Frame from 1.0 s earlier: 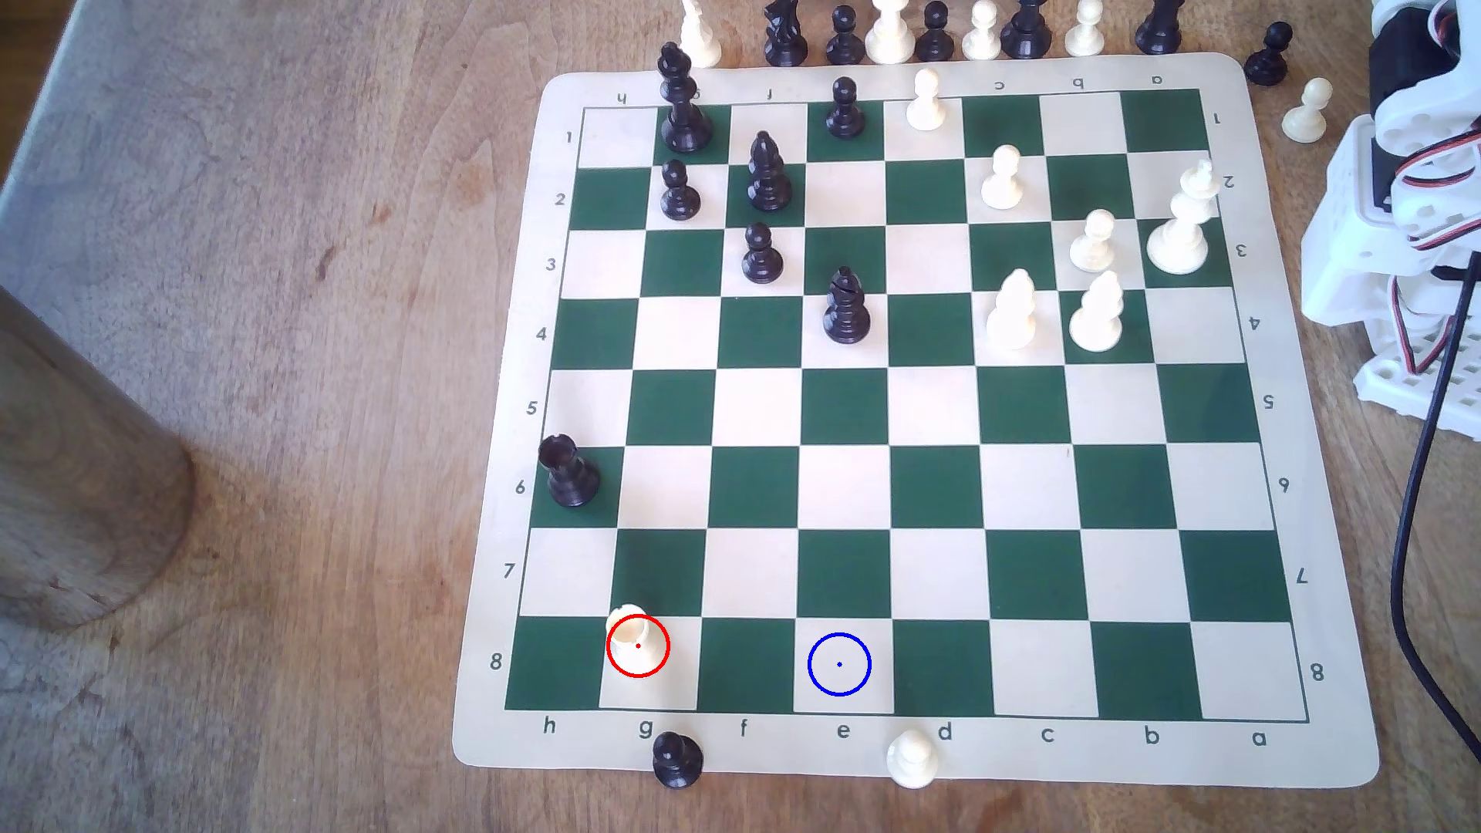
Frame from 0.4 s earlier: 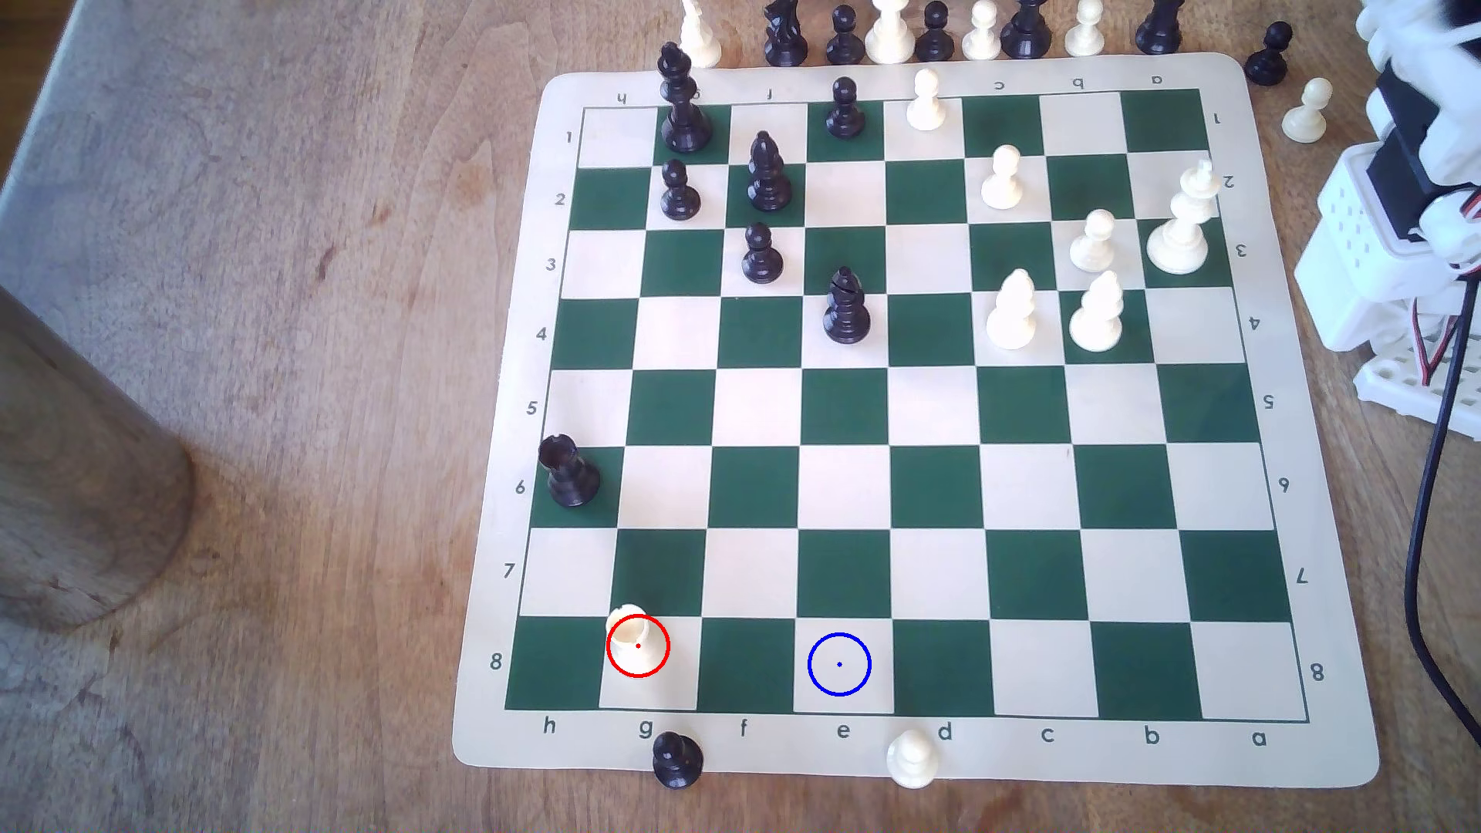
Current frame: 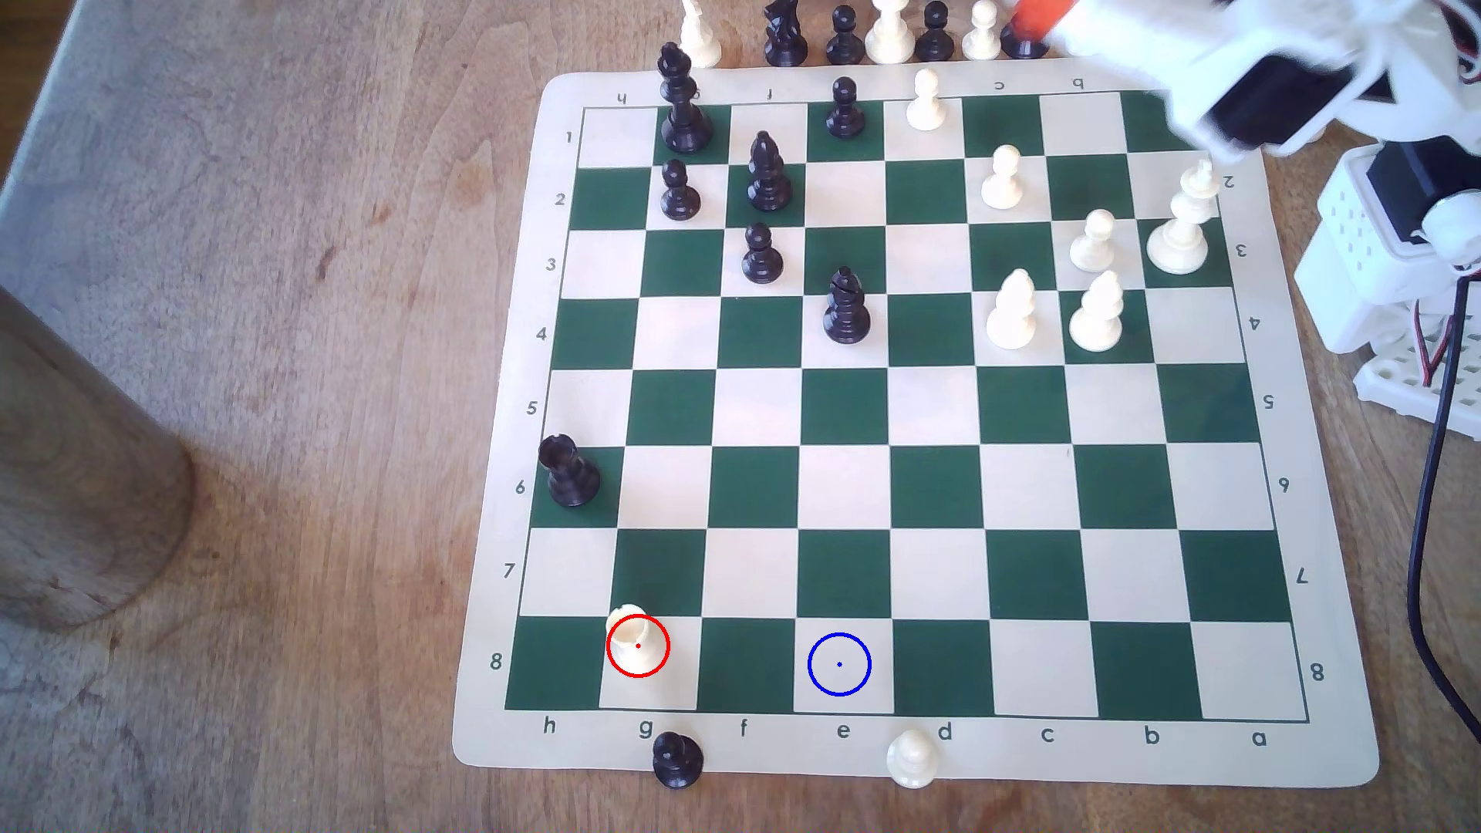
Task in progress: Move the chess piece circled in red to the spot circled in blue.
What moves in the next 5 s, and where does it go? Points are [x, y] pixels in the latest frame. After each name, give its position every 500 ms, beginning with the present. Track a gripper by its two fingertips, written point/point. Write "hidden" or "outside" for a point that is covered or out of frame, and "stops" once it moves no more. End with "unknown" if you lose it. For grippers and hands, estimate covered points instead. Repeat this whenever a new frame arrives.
white rook chess piece: [634, 641] [634, 641] [634, 641] [634, 641] [634, 641] [634, 641] [631, 639] [622, 636] [613, 632] [741, 624] [820, 658]
gripper: outside [941, 314]/[948, 327] [739, 469]/[762, 522] [674, 514]/[691, 564] [647, 558]/[663, 608] [614, 611]/[629, 661] [617, 625]/[631, 671] [597, 625]/[604, 651] [580, 615]/[586, 637] [683, 589]/[692, 612] [785, 659]/[796, 682]

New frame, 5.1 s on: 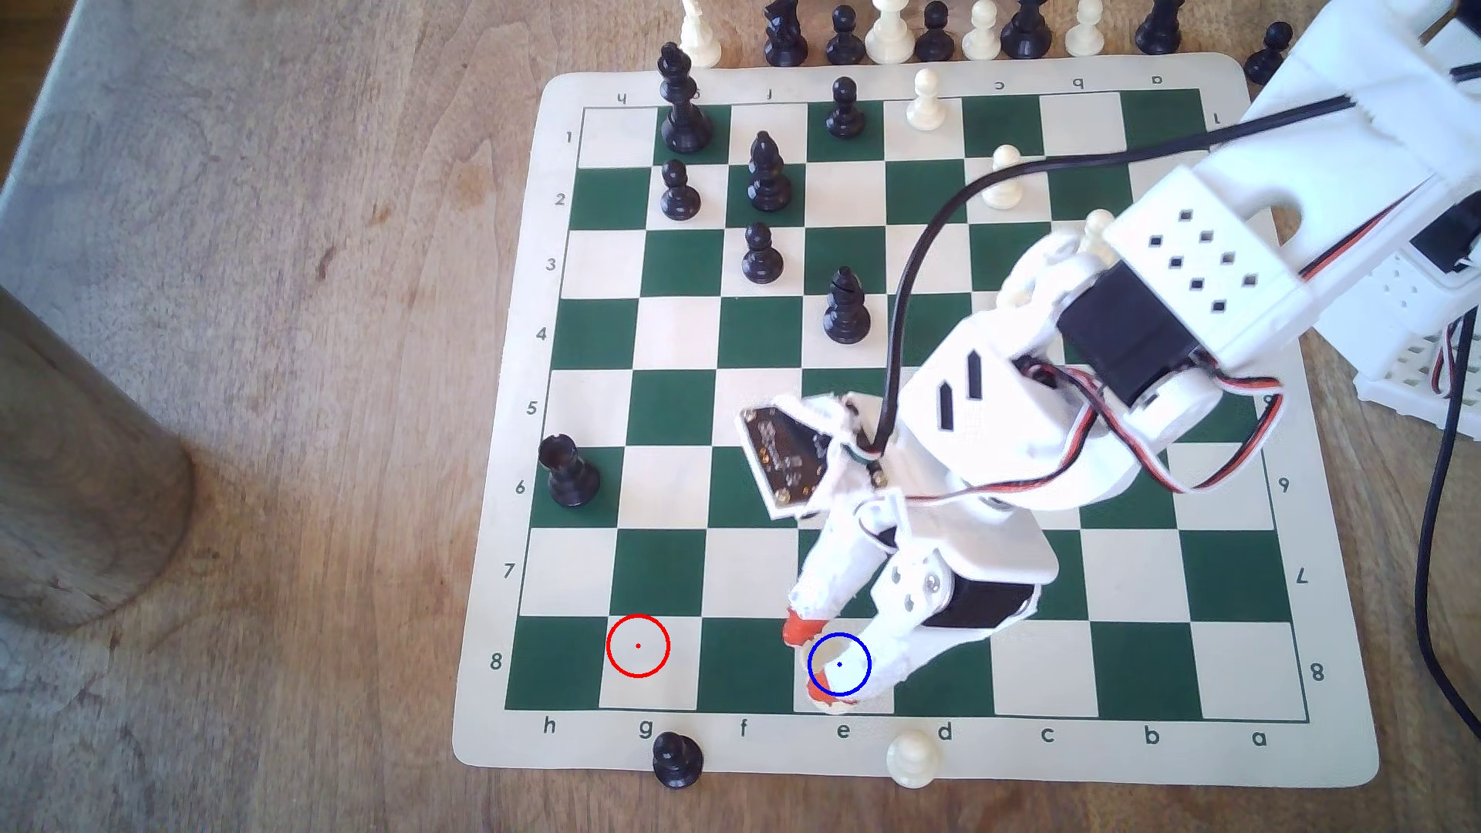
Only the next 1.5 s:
gripper: [787, 663]/[798, 685] [788, 651]/[799, 673] [790, 643]/[800, 665] [833, 630]/[854, 677]

